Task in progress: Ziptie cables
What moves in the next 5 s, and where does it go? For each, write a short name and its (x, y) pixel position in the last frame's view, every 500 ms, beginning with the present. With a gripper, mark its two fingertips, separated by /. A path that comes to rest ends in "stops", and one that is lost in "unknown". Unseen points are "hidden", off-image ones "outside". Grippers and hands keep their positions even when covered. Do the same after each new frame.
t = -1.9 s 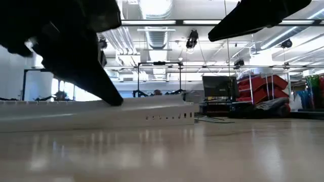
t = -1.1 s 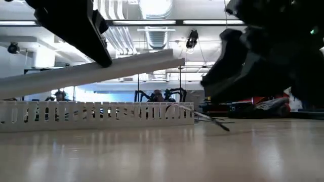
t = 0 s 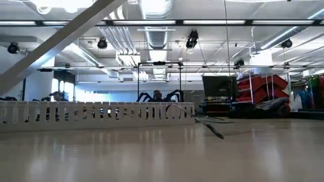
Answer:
long white duct cover: (63, 40) (62, 44) (82, 51) (103, 58) (101, 60) (93, 60) (83, 53) (114, 35) (147, 30) (152, 30) (150, 32)
black cable tie strap: (196, 119) (192, 118) (185, 119) (179, 119) stops
left gripper: outside outside outside (138, 14)/(136, 22) (140, 13)/(138, 23) (142, 11)/(141, 25) (144, 10)/(144, 26) outside outside outside outside

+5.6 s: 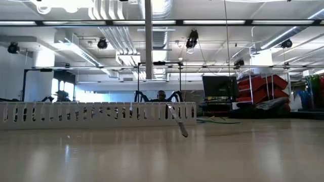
long white duct cover: (148, 34) (158, 38) (230, 51) (242, 53) (253, 55) (257, 57) (256, 64) (258, 80) (260, 93) (259, 96) (258, 96)
black cable tie strap: (178, 119) (178, 119) (178, 119) (178, 119) (178, 119) (178, 119) (171, 121) (135, 122) (92, 120) (86, 130) (83, 130)
bundle of coloured wires: (123, 116) (123, 116) (123, 116) (123, 116) (123, 116) (123, 116) (125, 116) (130, 117) (133, 118) (129, 118) (126, 118)
left gripper: outside outside (134, 44)/(131, 53) (139, 69)/(138, 73) (144, 94)/(145, 94) (142, 118)/(144, 115) (143, 127)/(144, 123) (139, 129)/(141, 123) (132, 130)/(135, 123) (123, 130)/(128, 122) (106, 127)/(115, 119)
right gripper: outside outside outside outside (204, 15)/(200, 24) (210, 27)/(205, 34) (222, 51)/(214, 57) (242, 80)/(228, 86) (252, 100)/(238, 106) (247, 103)/(235, 106) (244, 103)/(233, 106)

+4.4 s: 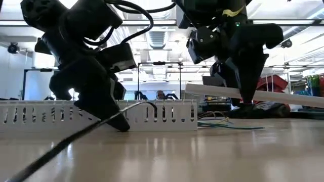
long white duct cover: (259, 96) (258, 96) (251, 84) (243, 69) (241, 66) (240, 66) (240, 66) (240, 66) (240, 66) (239, 66) (243, 66)
left gripper: (126, 130)/(131, 122) (109, 128)/(118, 120) (140, 74)/(145, 85) (166, 31)/(166, 53) (173, 21)/(171, 44) (173, 22)/(171, 43) (173, 26)/(171, 42) (173, 26)/(171, 41) (174, 24)/(171, 40) (174, 26)/(171, 40) (168, 29)/(166, 44)
right gripper: (247, 103)/(235, 106) (245, 103)/(233, 106) (228, 86)/(217, 92) (214, 64)/(204, 73) (205, 58)/(197, 66) (203, 57)/(196, 65) (203, 57)/(195, 65) (194, 52)/(188, 62) (184, 47)/(179, 57) (175, 40)/(172, 53) (182, 45)/(178, 57)

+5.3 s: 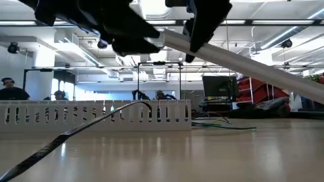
long white duct cover: (248, 66) (249, 71) (249, 77) (250, 82) (253, 79) (256, 84) (257, 88) (257, 92) (256, 95) (257, 97) (258, 99)
black cable tie strap: (81, 128) (95, 136) (108, 143) (121, 151) (122, 151) (93, 151) (85, 150) (83, 149) stops
left gripper: (159, 35)/(159, 51) (158, 65)/(158, 74) (158, 96)/(157, 97) (157, 126)/(155, 121) (157, 126)/(155, 121) (153, 127)/(153, 121) (151, 128)/(151, 121) (150, 129)/(150, 121) stops
right gripper: (193, 52)/(188, 62) (194, 59)/(190, 68) (195, 66)/(191, 74) (195, 74)/(192, 80) (208, 86)/(200, 90) (223, 97)/(212, 97) (224, 101)/(213, 101) (222, 104)/(213, 104) (220, 107)/(212, 107) (221, 109)/(213, 108) (223, 110)/(214, 109)

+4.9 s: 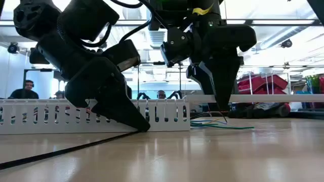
long white duct cover: (258, 99) (259, 99) (259, 99) (259, 99) (259, 99) (256, 98) (256, 100) (256, 98) (243, 98) (238, 100) (235, 102)
right gripper: (223, 110)/(214, 109) (224, 110)/(215, 109) (226, 109)/(216, 109) (226, 110)/(215, 110) (225, 110)/(215, 110) (221, 110)/(213, 110) (219, 110)/(211, 110) (218, 108)/(210, 107) (189, 99)/(184, 100) (179, 98)/(175, 98) (174, 99)/(169, 99)

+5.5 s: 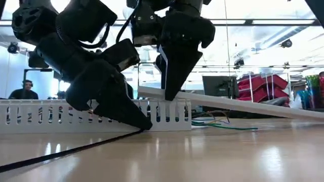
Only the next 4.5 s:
long white duct cover: (233, 104) (234, 105) (234, 105) (234, 107) (234, 108) (234, 108) (234, 107) (234, 106) (234, 94) (234, 99)
right gripper: (169, 100)/(164, 99) (171, 94)/(164, 93) (168, 97)/(163, 94) (168, 97)/(161, 95) (192, 68)/(182, 71) (201, 102)/(197, 99) (197, 108)/(194, 104) (193, 115)/(191, 109) (189, 106)/(184, 99) (184, 108)/(179, 101)

